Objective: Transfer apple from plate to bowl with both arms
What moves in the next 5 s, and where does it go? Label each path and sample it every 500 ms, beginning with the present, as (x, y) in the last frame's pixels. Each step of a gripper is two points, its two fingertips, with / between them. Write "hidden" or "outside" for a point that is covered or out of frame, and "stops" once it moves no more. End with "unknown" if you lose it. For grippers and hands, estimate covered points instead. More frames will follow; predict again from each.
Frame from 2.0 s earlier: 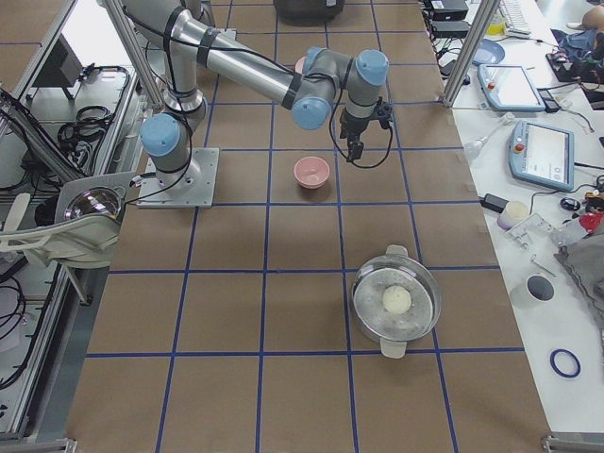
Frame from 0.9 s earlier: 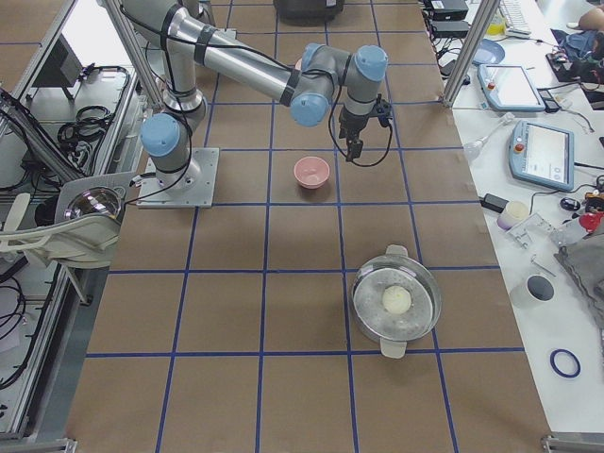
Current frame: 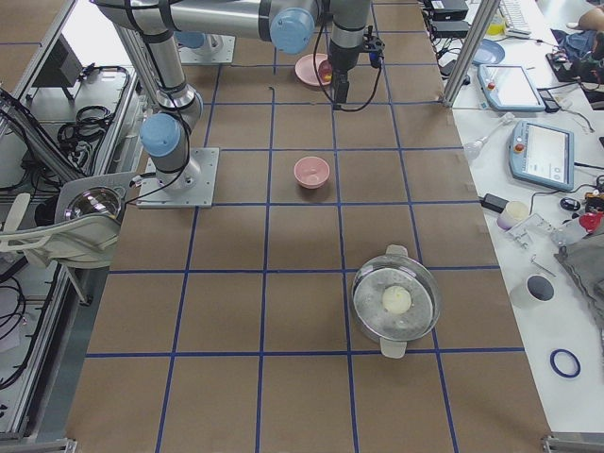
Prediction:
small pink bowl: (311, 172) (311, 172) (311, 172) (311, 172) (311, 172) (311, 172) (311, 172) (311, 172) (311, 172) (317, 159) (320, 138)
robot's left gripper: outside outside outside outside/(340, 5) (342, 25)/(345, 38) (336, 50)/(339, 63) (335, 59)/(338, 72) (332, 63)/(335, 76) (332, 64)/(334, 75) (332, 61)/(334, 72) (333, 57)/(336, 67)
robot's right gripper: (334, 88)/(337, 109) (332, 77)/(333, 98) (330, 71)/(330, 90) (326, 71)/(326, 90) (332, 98)/(333, 120) (330, 146)/(334, 170) (318, 168)/(322, 191) (316, 177)/(320, 198) (315, 186)/(316, 194) (317, 183)/(317, 184) (322, 141)/(322, 142)

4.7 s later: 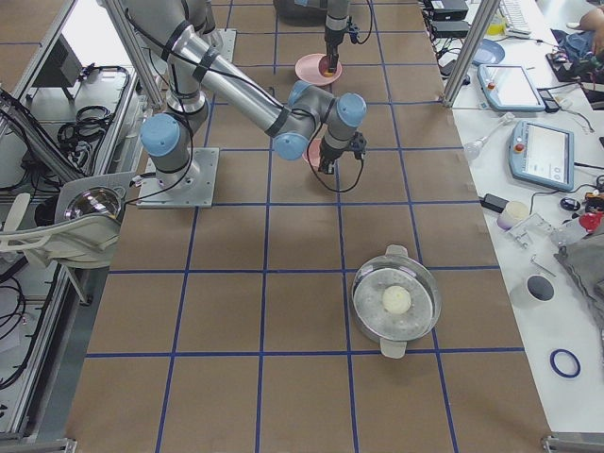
red apple: (327, 67) (330, 59) (331, 53) (331, 53) hidden hidden (306, 95) (309, 103) (314, 113) stops
small pink bowl: (319, 154) (320, 126) (320, 107) (317, 112) stops
robot's left gripper: (332, 60)/(334, 70) (335, 53)/(338, 63) (336, 50)/(339, 59) (336, 49)/(339, 59) (334, 53)/(337, 62) (330, 65)/(334, 74) (313, 84)/(317, 93) (312, 97)/(317, 107) (318, 105)/(322, 115) (321, 104)/(325, 114) (322, 98)/(327, 111)
robot's right gripper: (321, 167)/(321, 168) (321, 127)/(321, 128) (319, 123)/(319, 124) (315, 126)/(315, 127) (320, 117)/(319, 133) (337, 101)/(335, 123) (341, 102)/(343, 123) stops

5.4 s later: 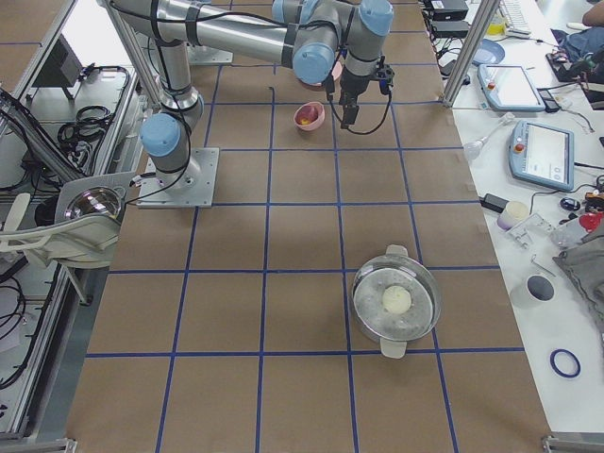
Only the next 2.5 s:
robot's left gripper: (328, 85)/(334, 98) (337, 54)/(341, 67) (338, 13)/(340, 25) outside outside outside

